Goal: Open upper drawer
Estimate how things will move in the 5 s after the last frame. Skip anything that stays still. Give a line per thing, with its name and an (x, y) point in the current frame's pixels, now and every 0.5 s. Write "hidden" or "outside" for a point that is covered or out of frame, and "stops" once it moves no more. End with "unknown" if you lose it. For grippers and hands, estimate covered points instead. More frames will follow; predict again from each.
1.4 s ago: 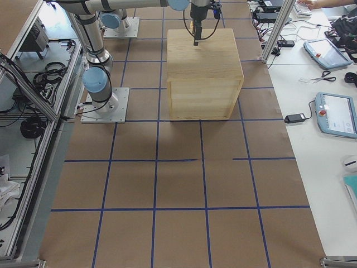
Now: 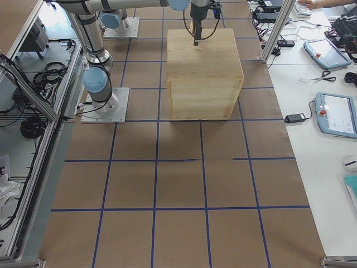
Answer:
wooden upper drawer: hidden hidden hidden hidden hidden hidden hidden (201, 55) (201, 51) (201, 48) (200, 44)

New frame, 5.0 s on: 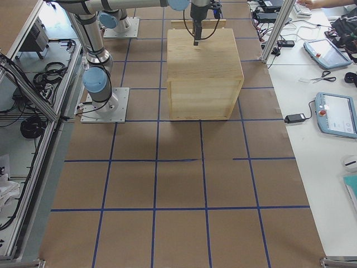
wooden upper drawer: (200, 44) (200, 41) (200, 38) stops

